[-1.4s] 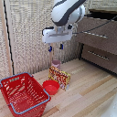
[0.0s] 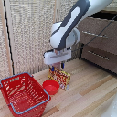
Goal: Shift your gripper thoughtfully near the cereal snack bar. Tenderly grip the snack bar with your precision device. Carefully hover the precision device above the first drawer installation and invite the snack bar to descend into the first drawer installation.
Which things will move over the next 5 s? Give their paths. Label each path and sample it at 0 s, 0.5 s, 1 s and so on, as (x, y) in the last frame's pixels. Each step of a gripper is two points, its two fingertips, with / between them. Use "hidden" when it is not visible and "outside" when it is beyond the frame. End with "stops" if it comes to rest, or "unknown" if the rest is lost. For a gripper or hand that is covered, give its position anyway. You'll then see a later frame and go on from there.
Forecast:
yellow and red cereal snack box: (59, 78) (59, 78) (59, 79) (59, 75) (61, 62) (64, 45) (67, 26) (71, 9) hidden hidden hidden
gripper: (63, 67)/(54, 69) (64, 75)/(55, 78) (62, 75)/(55, 78) (61, 73)/(58, 74) (63, 60)/(60, 60) (64, 43)/(61, 44) (67, 25)/(64, 26) (71, 6)/(67, 7) outside outside outside

